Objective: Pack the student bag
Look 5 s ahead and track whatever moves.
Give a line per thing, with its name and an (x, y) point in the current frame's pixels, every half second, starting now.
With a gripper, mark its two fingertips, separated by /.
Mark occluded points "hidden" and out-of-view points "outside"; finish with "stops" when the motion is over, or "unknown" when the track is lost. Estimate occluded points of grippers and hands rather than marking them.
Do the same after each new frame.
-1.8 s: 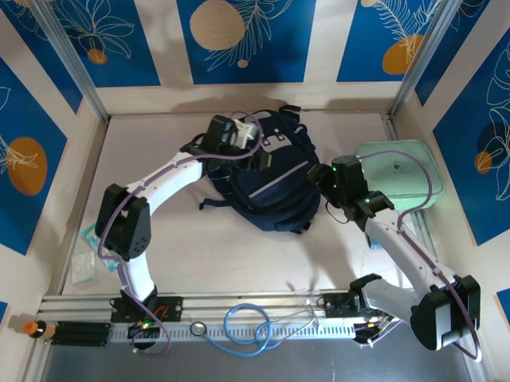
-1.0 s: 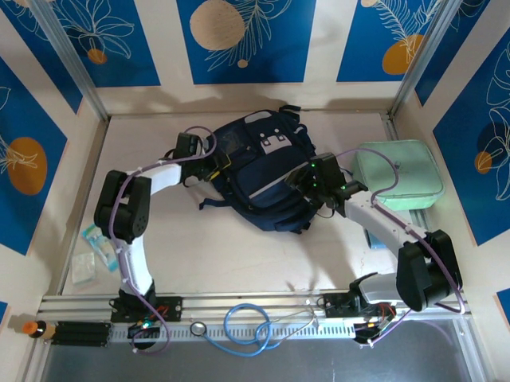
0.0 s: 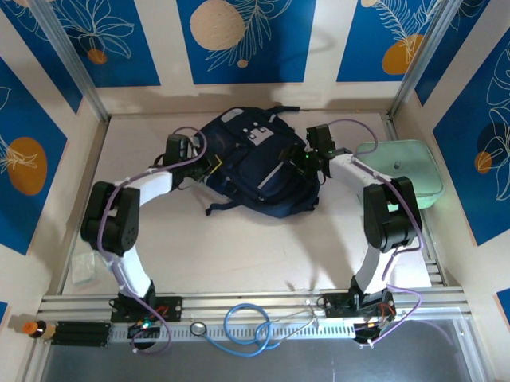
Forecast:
navy blue backpack: (257, 162) (261, 171) (263, 174) (262, 174) (262, 174) (263, 174) (263, 174) (262, 173) (255, 168) (250, 164) (249, 163)
robot's left gripper: (220, 164)/(220, 163) (223, 175)/(223, 175) (228, 173)/(229, 173) (228, 173)/(228, 173) (228, 175)/(228, 174) (227, 175)/(228, 175) (227, 173)/(227, 173) (227, 172)/(227, 172) (224, 174)/(224, 174) (218, 176)/(218, 175) (219, 176)/(219, 176)
robot's right gripper: (284, 159)/(297, 167) (293, 147)/(312, 157) (244, 193)/(255, 196) (235, 188)/(243, 190) (238, 189)/(245, 192) (242, 191)/(245, 192) (251, 196)/(255, 197) (238, 196)/(247, 198) (237, 196)/(245, 197) (240, 194)/(242, 194) (238, 194)/(239, 194)

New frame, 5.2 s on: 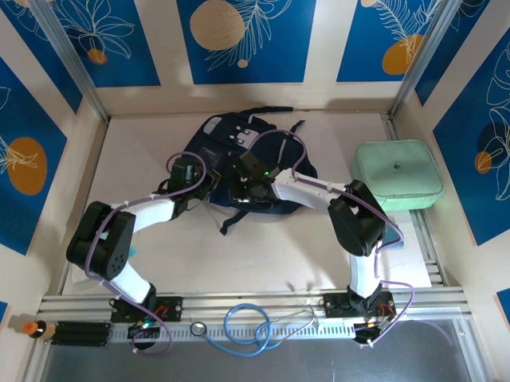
navy blue backpack: (249, 163) (249, 163) (249, 163) (250, 163) (250, 163) (243, 160) (234, 156) (227, 154) (227, 154) (229, 154) (232, 155)
robot's left gripper: (219, 177)/(219, 177) (219, 177)/(220, 177) (219, 178)/(220, 177) (219, 178)/(219, 178) (215, 175)/(215, 175) (214, 169)/(214, 169) (189, 179)/(193, 169) (201, 177)/(203, 169) (210, 175)/(211, 170) (212, 174)/(212, 174) (212, 175)/(212, 175)
robot's right gripper: (236, 195)/(242, 195) (235, 195)/(242, 195) (232, 196)/(239, 197) (237, 197)/(238, 198) (259, 204)/(259, 204) (276, 197)/(276, 197) (244, 192)/(244, 192) (224, 192)/(224, 192) (223, 192)/(223, 192) (248, 192)/(248, 192) (271, 181)/(271, 181)

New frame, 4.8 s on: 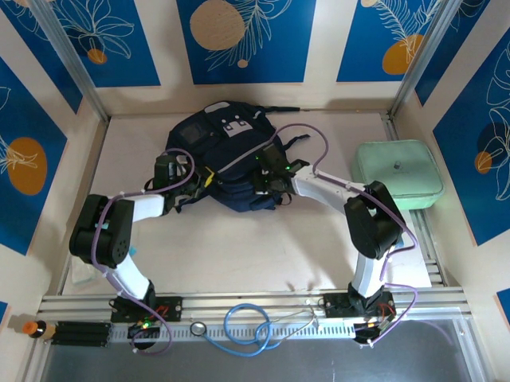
navy blue backpack: (229, 154) (236, 158) (246, 166) (244, 164) stops
robot's left gripper: (212, 174)/(212, 174) (214, 180)/(214, 180) (191, 175)/(195, 168) (192, 187)/(197, 177) (204, 193)/(208, 184) (209, 190)/(210, 187) (211, 187)/(211, 187) stops
robot's right gripper: (263, 185)/(263, 185) (272, 191)/(272, 191) (246, 206)/(246, 206) (216, 199)/(216, 199) (215, 199)/(215, 199) (217, 202)/(218, 202) (243, 203)/(243, 203) (265, 196)/(265, 196) (277, 180)/(278, 180) (284, 169)/(288, 169) (289, 165)/(301, 167)

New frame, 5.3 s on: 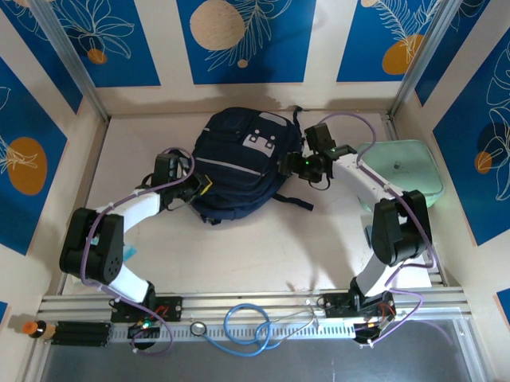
navy blue backpack: (243, 162) (244, 162) (244, 162) (245, 162) (246, 162) (246, 162) (246, 163) (245, 163) (245, 163) (245, 163) (253, 168)
robot's left gripper: (209, 184)/(210, 184) (209, 186)/(210, 185) (209, 188)/(210, 188) (209, 187)/(210, 187) (209, 187)/(210, 187) (212, 187)/(213, 186) (202, 187)/(210, 181) (238, 187)/(250, 187) (244, 198)/(253, 200) (249, 199)/(249, 199) (266, 195)/(267, 196)
robot's right gripper: (285, 170)/(302, 175) (259, 154)/(274, 158) (248, 177)/(262, 179) (248, 193)/(261, 194) (255, 196)/(257, 196) (249, 201)/(250, 201) (260, 186)/(274, 185) (279, 171)/(292, 178) (281, 172)/(294, 180) (281, 172)/(293, 180) (277, 176)/(286, 186)

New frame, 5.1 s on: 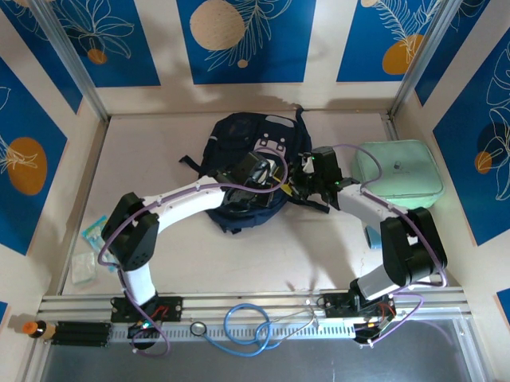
navy blue backpack: (254, 169) (254, 169) (257, 169) (263, 168) (268, 168) (269, 168) (270, 167) (272, 165) stops
small blue wallet: (385, 236) (385, 236) (385, 236) (385, 236) (385, 236) (385, 236) (385, 236) (385, 236) (385, 236) (385, 236) (374, 235)
robot's left gripper: (269, 195)/(269, 195) (266, 196)/(266, 196) (229, 195)/(229, 195) (226, 191)/(226, 191) (252, 196)/(252, 196) (254, 197)/(255, 197) (239, 191)/(239, 192) (227, 174)/(235, 176) (196, 162)/(222, 162) (202, 161)/(228, 161) (204, 161)/(230, 161)
robot's right gripper: (275, 176)/(282, 185) (275, 182)/(276, 183) (285, 179)/(286, 180) (295, 167)/(304, 177) (283, 177)/(291, 188) (283, 180)/(287, 186) (285, 182)/(285, 182) (287, 177)/(297, 186) (341, 209)/(356, 225) (368, 213)/(381, 236) (367, 213)/(377, 236)

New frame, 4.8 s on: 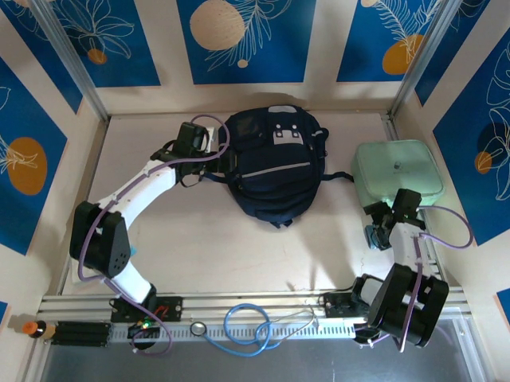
small blue wallet: (385, 236) (357, 233) (330, 230) (324, 229) (323, 228) (324, 215) (325, 198) (326, 197) (309, 193) (295, 177) (286, 162)
robot's left gripper: (204, 160)/(230, 161) (204, 161)/(230, 161) (205, 161)/(231, 161) (207, 162)/(232, 162) (208, 162)/(233, 163) (226, 162)/(249, 168) (272, 170)/(282, 183) (274, 180)/(279, 189) (276, 173)/(277, 174) (279, 160)/(279, 161) (282, 155)/(282, 155)
robot's right gripper: (370, 214)/(380, 238) (351, 212)/(362, 234) (312, 214)/(326, 231) (328, 220)/(337, 231) (328, 229)/(335, 237) (329, 225)/(330, 226) (336, 202)/(336, 202) (337, 200)/(337, 201) (329, 194)/(329, 194) (304, 180)/(304, 180) (293, 165)/(293, 165)

